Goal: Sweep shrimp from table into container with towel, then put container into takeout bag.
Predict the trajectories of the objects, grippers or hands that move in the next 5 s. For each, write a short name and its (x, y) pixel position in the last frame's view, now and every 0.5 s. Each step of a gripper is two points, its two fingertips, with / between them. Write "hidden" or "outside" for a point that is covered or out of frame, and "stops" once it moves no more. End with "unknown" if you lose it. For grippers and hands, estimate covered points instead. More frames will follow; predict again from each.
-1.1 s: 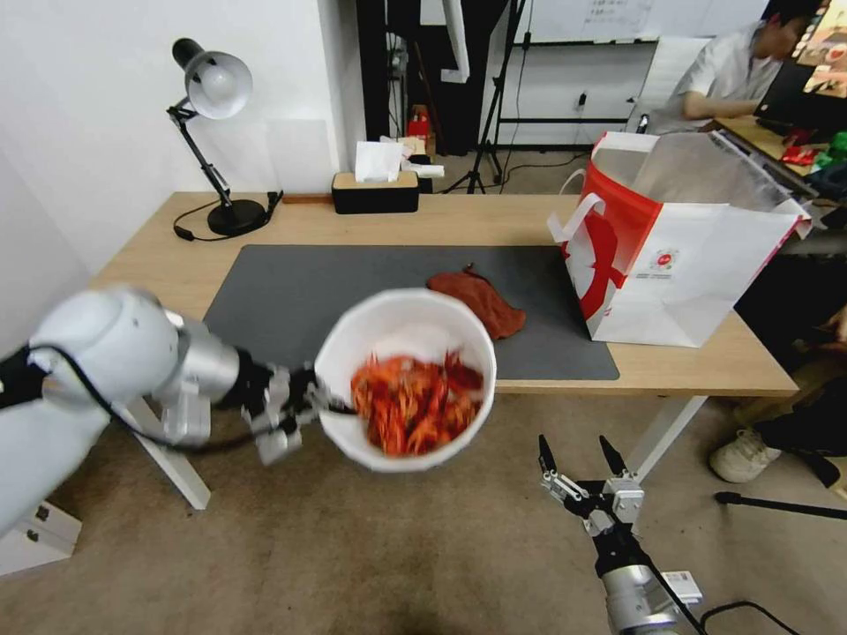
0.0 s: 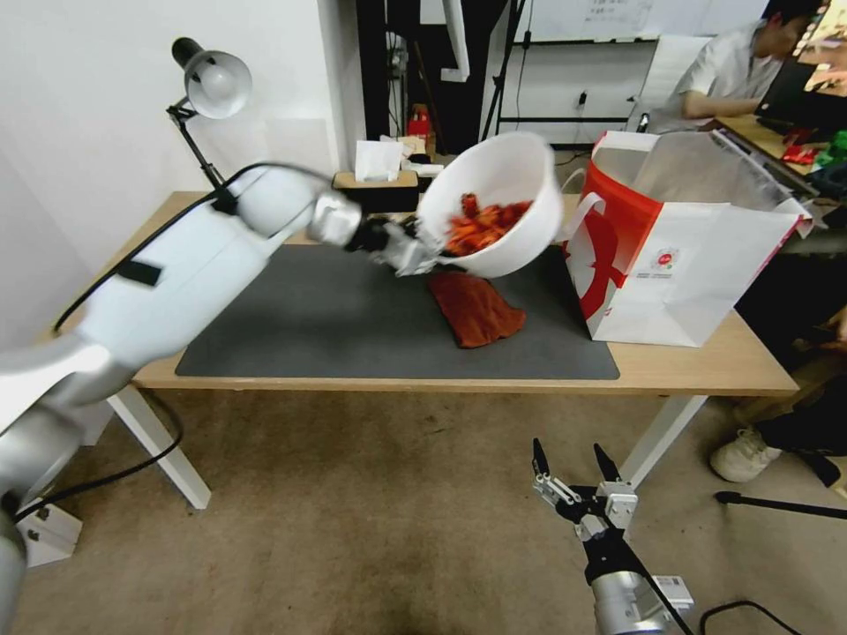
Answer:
white container of shrimp: (490, 205) (561, 125) (629, 82) (657, 108) (662, 145) (654, 207) (654, 220) stops
robot's left gripper: (469, 263)/(468, 263) (528, 180)/(528, 181) (606, 156)/(606, 156) (637, 192)/(637, 192) (646, 182)/(639, 197) (672, 139)/(650, 202) (549, 146)/(603, 164) (539, 169)/(589, 181) (436, 213)/(482, 231) (331, 299)/(383, 323) (290, 386)/(346, 405)
robot's right gripper: (596, 447)/(538, 442) (601, 452)/(541, 446) (607, 455)/(547, 449) (613, 457)/(553, 451) (613, 457)/(553, 450) (610, 457)/(550, 451) (603, 456)/(544, 450) (601, 455)/(542, 450) (596, 449)/(537, 445) (593, 434)/(534, 430) (593, 421)/(533, 419)

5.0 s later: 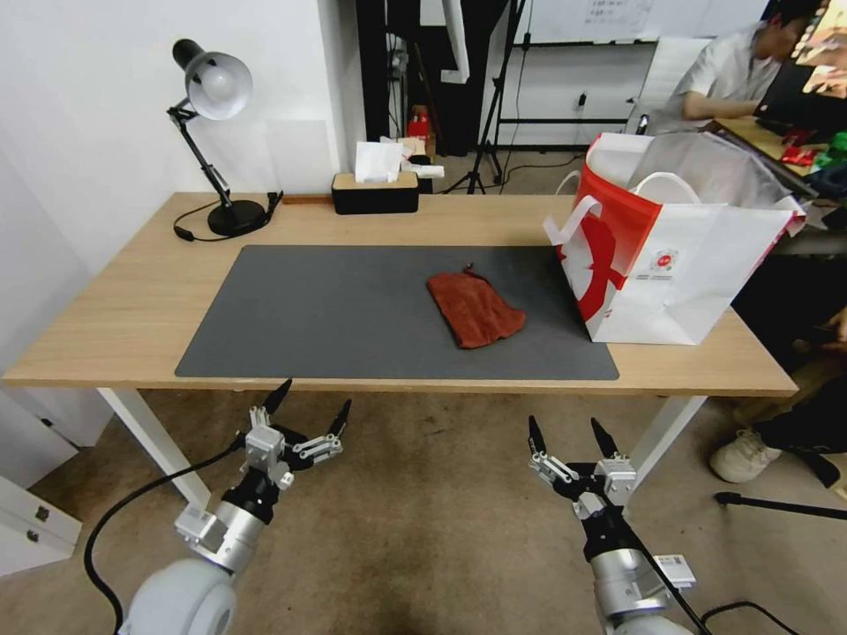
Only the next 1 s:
robot's left gripper: (290, 386)/(346, 405) (255, 418)/(315, 426) (245, 422)/(305, 427)

